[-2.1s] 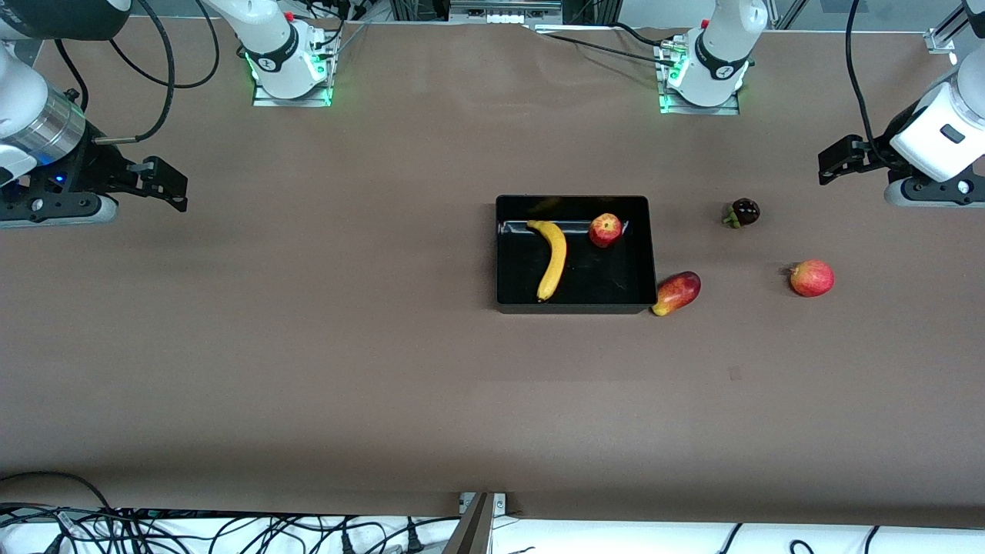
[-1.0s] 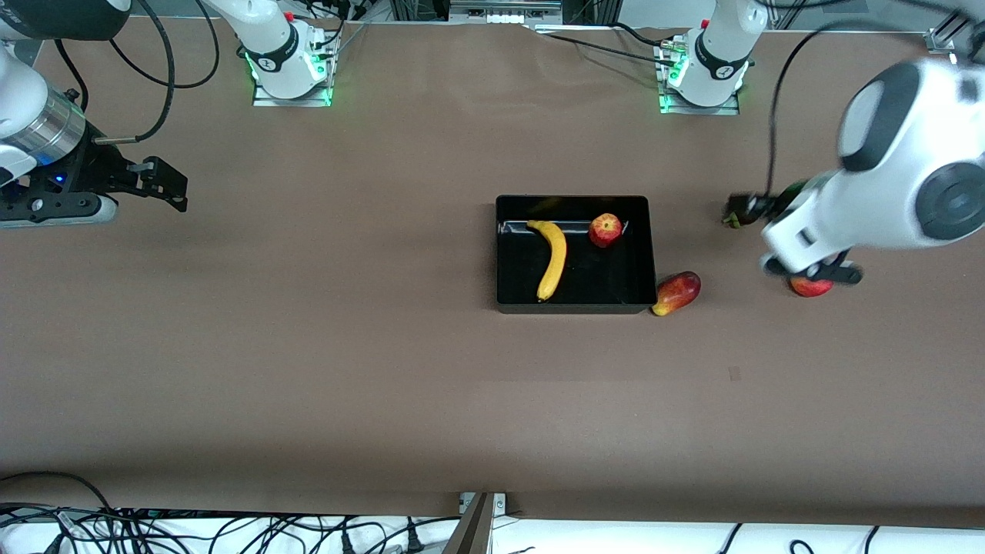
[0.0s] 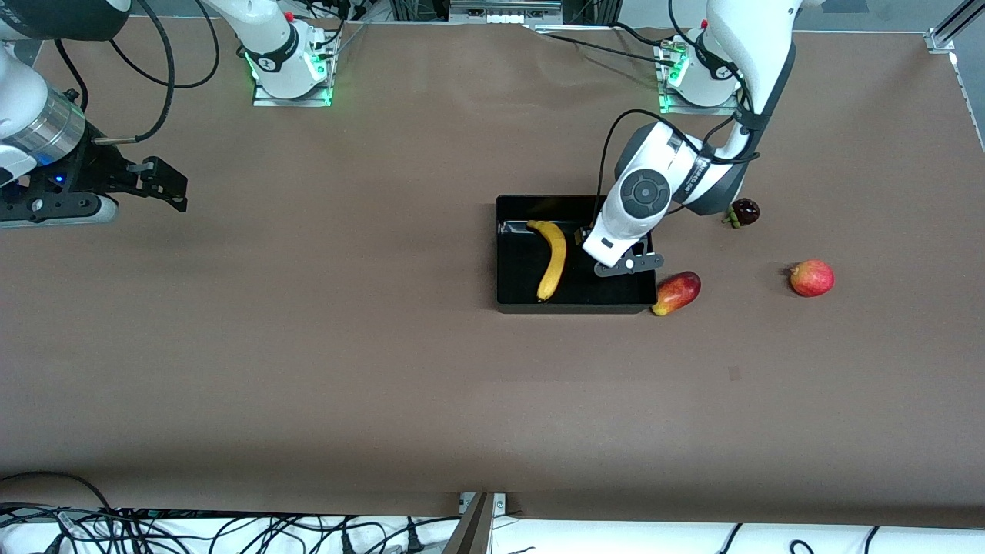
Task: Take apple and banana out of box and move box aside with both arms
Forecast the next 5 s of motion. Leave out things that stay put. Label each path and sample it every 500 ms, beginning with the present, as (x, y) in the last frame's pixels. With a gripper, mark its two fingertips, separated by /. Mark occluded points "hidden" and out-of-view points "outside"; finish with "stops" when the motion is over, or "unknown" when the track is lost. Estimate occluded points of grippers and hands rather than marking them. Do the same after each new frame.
red apple: hidden hidden hidden hidden (734, 249) (713, 245) stops
robot's left gripper: (589, 241)/(628, 234) (583, 230)/(622, 223) (587, 230)/(614, 226) (626, 229)/(657, 223) (721, 242)/(752, 244) (697, 239)/(724, 243) (692, 240)/(732, 246) (620, 235)/(667, 239) (542, 253)/(582, 256) (536, 259)/(573, 263) (551, 268)/(565, 270)

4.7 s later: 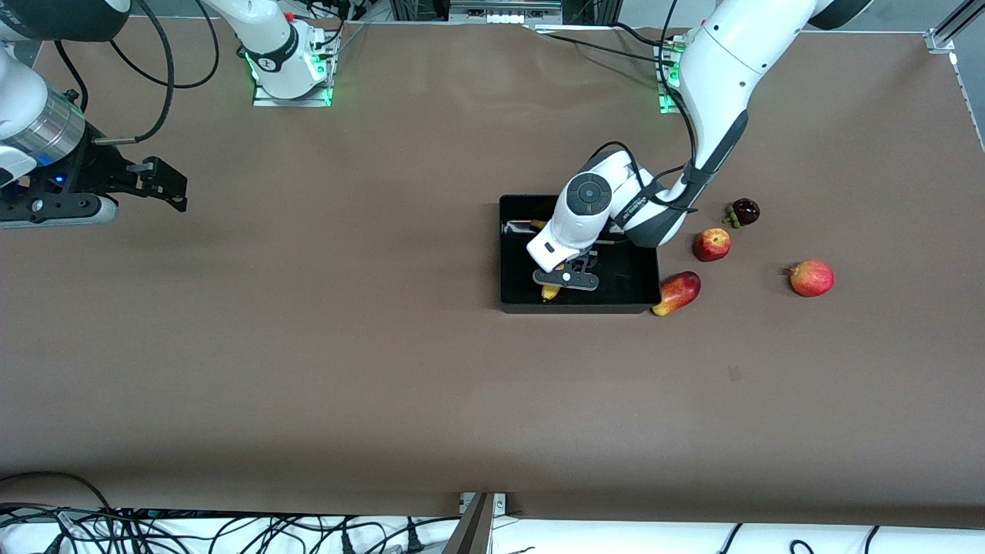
yellow banana: (556, 257) (554, 261) (581, 252) (704, 269) (752, 284) (742, 296) (736, 303) stops
robot's left gripper: (543, 264)/(572, 267) (552, 270)/(567, 271) (580, 256)/(596, 256) (705, 274)/(723, 277) (763, 305)/(777, 310) (742, 306)/(768, 316) (762, 266)/(813, 281) (793, 192)/(858, 200) (802, 200)/(865, 207) (814, 205)/(877, 211) (829, 188)/(893, 192)
robot's right gripper: (118, 209)/(181, 206) (118, 209)/(181, 206) (118, 209)/(181, 206) (118, 209)/(181, 206) (118, 209)/(181, 206) (121, 210)/(184, 207) (140, 222)/(203, 216) (263, 244)/(315, 229) (422, 254)/(466, 242) (477, 241)/(519, 232) (484, 247)/(511, 241)

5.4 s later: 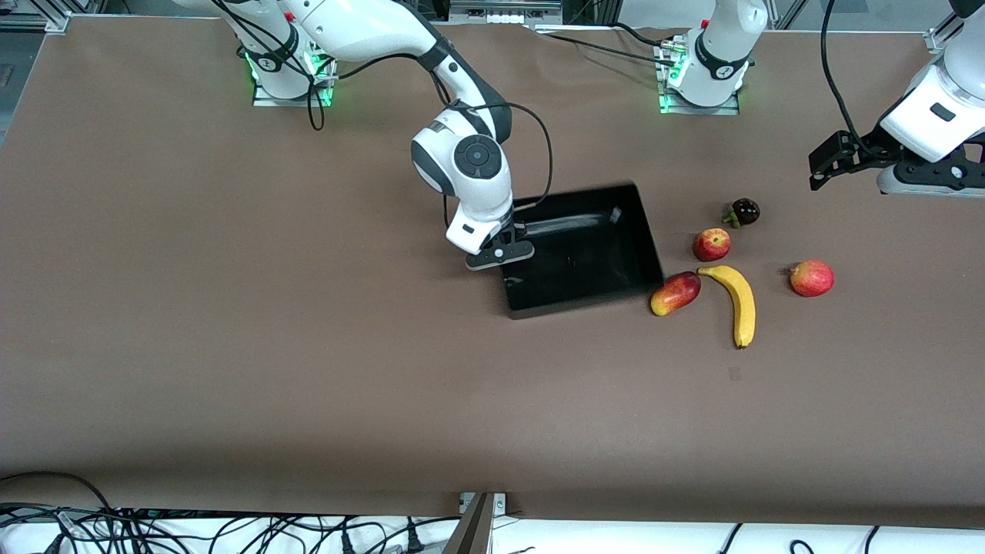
black box: (577, 251) (524, 270) (421, 283) (316, 296) (293, 288) (293, 281) stops
robot's right gripper: (494, 250)/(497, 250) (439, 270)/(442, 270) (312, 298)/(315, 297) (227, 293)/(230, 292) (219, 284)/(221, 284) (224, 276)/(226, 275) (219, 266)/(221, 266) (207, 262)/(228, 261) (157, 252)/(202, 244) (128, 195)/(186, 187) (119, 178)/(180, 169)

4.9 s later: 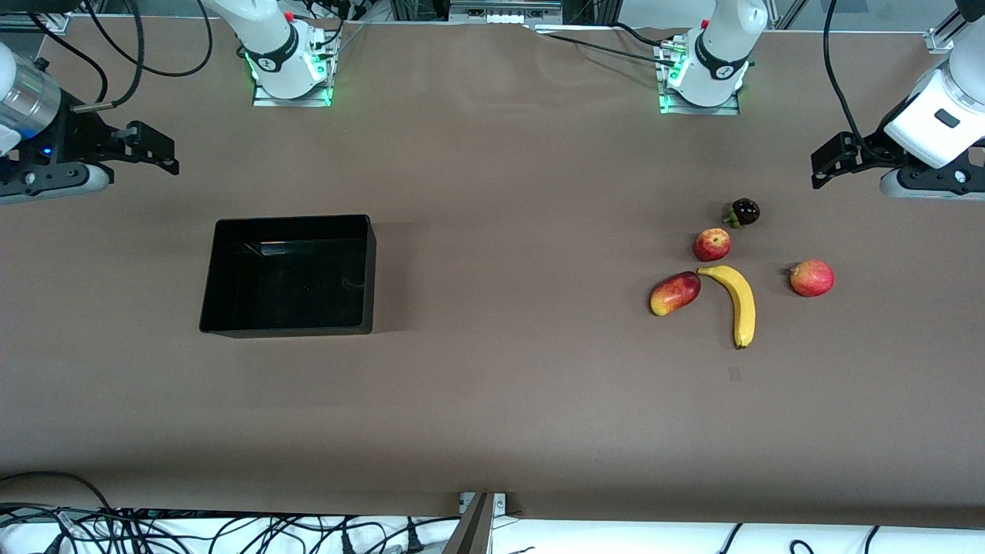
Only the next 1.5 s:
robot's right gripper: (115, 178)/(175, 169) (111, 178)/(171, 170) (98, 176)/(160, 168) (95, 176)/(158, 168)

